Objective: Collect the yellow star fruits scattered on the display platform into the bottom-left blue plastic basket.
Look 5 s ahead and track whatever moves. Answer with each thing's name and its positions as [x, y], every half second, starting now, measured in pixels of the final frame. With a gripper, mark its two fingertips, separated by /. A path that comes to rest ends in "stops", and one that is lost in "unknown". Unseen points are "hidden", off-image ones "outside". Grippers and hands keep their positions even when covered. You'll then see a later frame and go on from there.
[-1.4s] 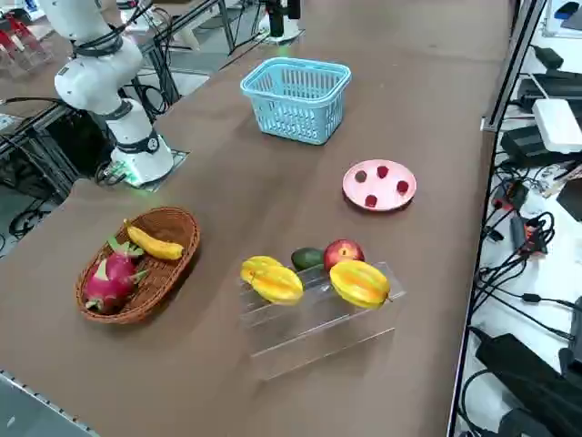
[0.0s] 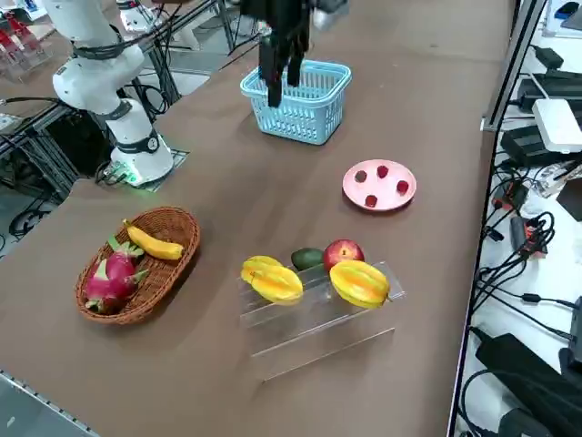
yellow star fruit: [359, 283] [359, 283] [359, 283] [359, 283] [359, 283] [359, 283] [359, 283] [357, 282] [354, 279] [350, 276] [338, 218]
gripper: [275, 105]/[295, 86] [270, 175]/[288, 148] [288, 225]/[307, 193] [309, 267]/[328, 231] [319, 291]/[338, 254] [333, 293]/[353, 255] [343, 293]/[360, 257] [345, 294]/[359, 265] [354, 283]/[359, 274] [348, 279]/[353, 270] [326, 211]/[330, 204]

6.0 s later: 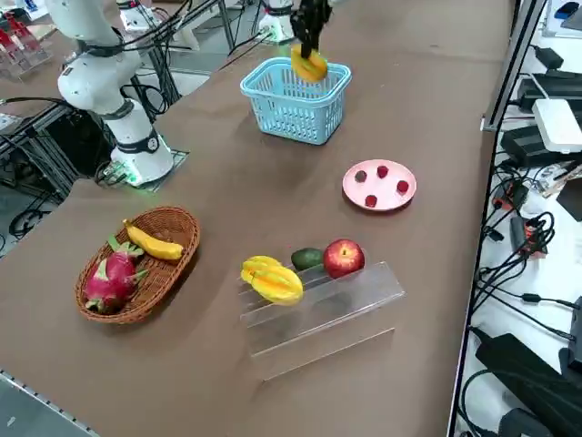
yellow star fruit: [309, 64] [301, 81] [293, 99] [289, 107] hidden hidden [289, 107] stops
gripper: [308, 55]/[313, 51] [295, 59]/[299, 56] [281, 67]/[292, 58] [292, 66]/[314, 50] [292, 119]/[317, 102] [273, 190]/[299, 167] [245, 249]/[267, 218] [249, 283]/[272, 249] [251, 299]/[273, 264] [257, 300]/[279, 265] [262, 299]/[280, 270]

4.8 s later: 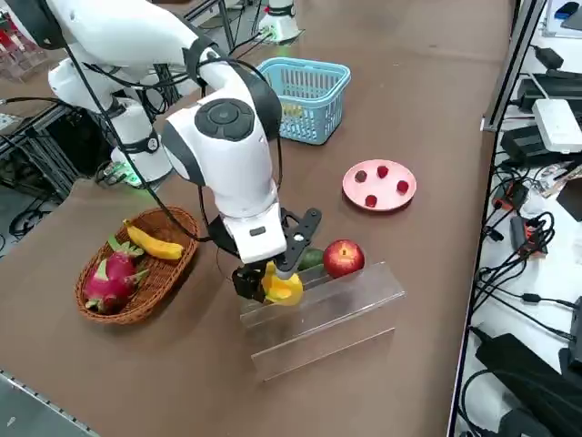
yellow star fruit: [276, 284] [279, 286] [279, 286] [280, 259] [284, 204] [288, 156] [291, 114] [295, 73] [297, 92] [300, 111] [302, 126]
gripper: [259, 300]/[280, 266] [265, 296]/[279, 274] [271, 286]/[276, 278] [269, 275]/[273, 267] [267, 218]/[272, 210] [296, 119]/[301, 114] [300, 59]/[305, 57] [293, 67]/[298, 65] [284, 66]/[301, 58] [285, 81]/[309, 66] [258, 152]/[281, 131]

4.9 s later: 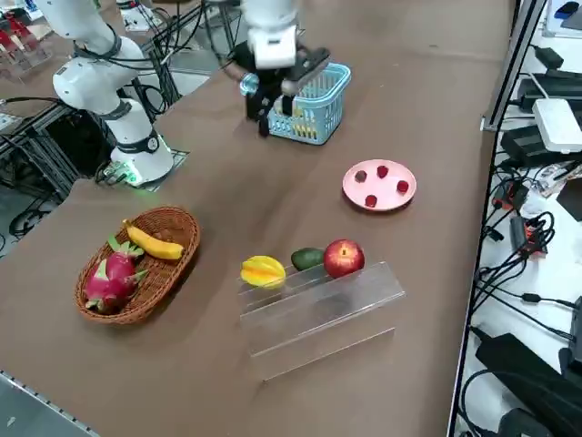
gripper: [266, 134]/[290, 115] [239, 195]/[261, 168] [251, 232]/[268, 205] [267, 248]/[282, 220] [257, 269]/[275, 240] [248, 273]/[268, 243] [246, 271]/[265, 242] [240, 276]/[260, 247] [239, 283]/[258, 254] [240, 285]/[258, 256] [244, 281]/[255, 263]

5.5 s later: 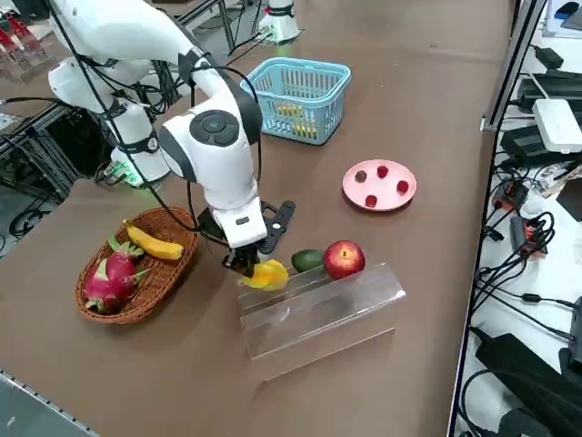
small yellow star fruit: [266, 275] [258, 261] [250, 246] [247, 221] [259, 162] [270, 103] [278, 68] [276, 109] stops
gripper: [250, 274]/[254, 267] [249, 271]/[253, 265] [240, 254]/[243, 249] [232, 213]/[236, 209] [254, 113]/[257, 109] [277, 49]/[281, 47] [274, 53]/[277, 51] [274, 66]/[279, 63] [278, 64]/[288, 57] [281, 52]/[304, 43] [267, 56]/[295, 43]

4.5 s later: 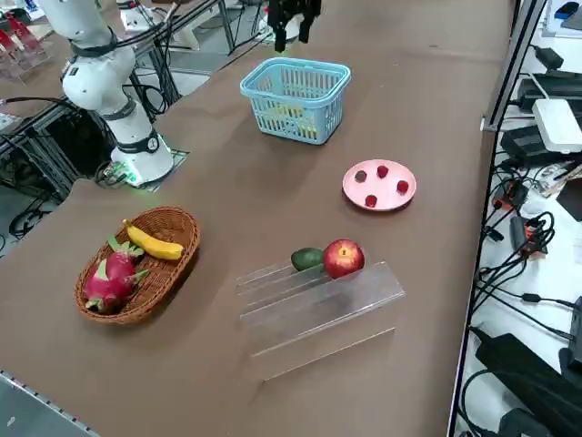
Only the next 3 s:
gripper: [281, 52]/[304, 43] [267, 56]/[295, 43] [259, 36]/[286, 21] [273, 14]/outside [277, 7]/outside [277, 15]/outside [274, 18]/[296, 3]

